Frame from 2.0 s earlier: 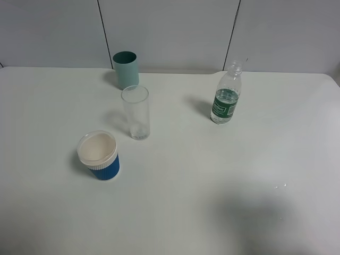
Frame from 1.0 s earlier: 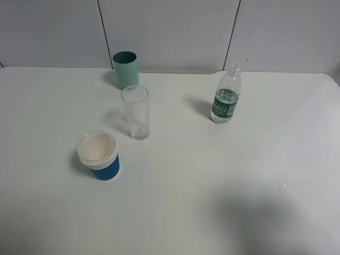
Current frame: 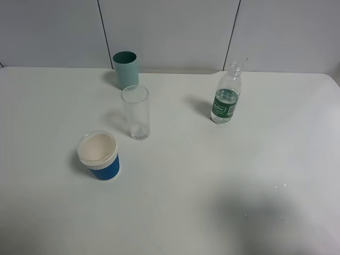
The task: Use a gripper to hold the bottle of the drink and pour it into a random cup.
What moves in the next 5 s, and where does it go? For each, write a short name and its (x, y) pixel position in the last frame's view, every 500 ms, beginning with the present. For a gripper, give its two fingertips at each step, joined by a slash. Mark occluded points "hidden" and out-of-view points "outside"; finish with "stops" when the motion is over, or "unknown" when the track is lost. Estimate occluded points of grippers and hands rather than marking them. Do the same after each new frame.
black robot gripper: outside outside outside outside outside outside outside outside (303, 113)/(303, 105) (280, 117)/(280, 110) (263, 116)/(263, 110)

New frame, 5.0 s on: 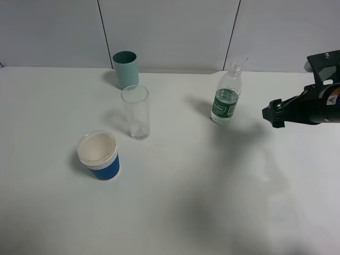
black robot gripper: (263, 116)/(263, 110) (239, 119)/(240, 113) (227, 106)/(239, 98) (217, 109)/(234, 91) (213, 110)/(233, 87) (215, 104)/(236, 82) (213, 104)/(234, 82) (211, 99)/(231, 80) (215, 95)/(228, 83) (215, 94)/(228, 83) (212, 91)/(226, 80)

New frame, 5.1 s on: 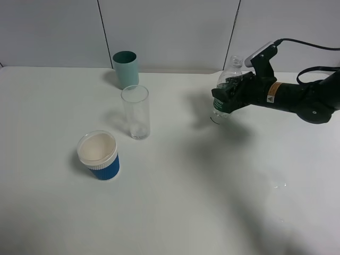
clear plastic bottle with green label: (228, 88) (219, 82) (204, 69) (188, 60) (178, 69) (164, 71) (161, 72) (161, 72) (161, 70) (160, 68) (160, 65)
black robot gripper: (212, 91)/(226, 79) (203, 86)/(217, 73) (187, 75)/(202, 60) (172, 67)/(187, 51) (164, 78)/(179, 60) (151, 79)/(166, 61) (151, 81)/(164, 61) (154, 83)/(164, 61) (156, 84)/(161, 58) (157, 83)/(159, 55) (158, 81)/(157, 53)

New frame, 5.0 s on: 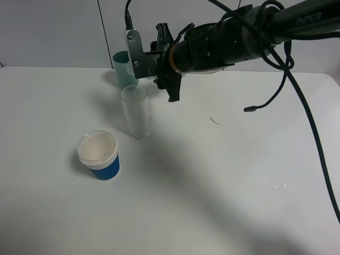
clear plastic bottle with green label: (160, 65) (159, 65) (159, 64) (159, 64) (158, 61) (158, 61) (158, 61) (157, 61) (157, 61) (155, 61) (153, 62)
black robot gripper: (158, 81)/(157, 53) (159, 81)/(155, 52) (161, 81)/(154, 52) (163, 81)/(153, 52) (163, 78)/(151, 49) (164, 77)/(151, 49) (164, 76)/(150, 49) (165, 76)/(150, 49) (165, 75)/(148, 50) (164, 75)/(147, 50) (163, 75)/(144, 51)

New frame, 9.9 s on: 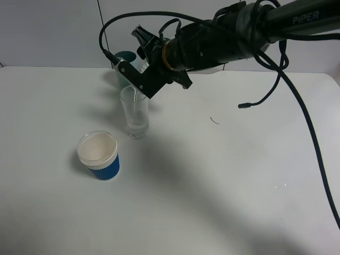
clear plastic bottle with green label: (151, 60) (152, 58) (152, 57) (151, 56) (150, 55) (150, 54) (149, 53) (149, 53) stops
black robot gripper: (165, 72)/(142, 52) (166, 70)/(142, 50) (166, 69)/(142, 50) (165, 68)/(141, 49) (165, 66)/(140, 48) (165, 65)/(139, 47) (164, 64)/(139, 46) (164, 64)/(138, 46) (164, 63)/(138, 46) stops

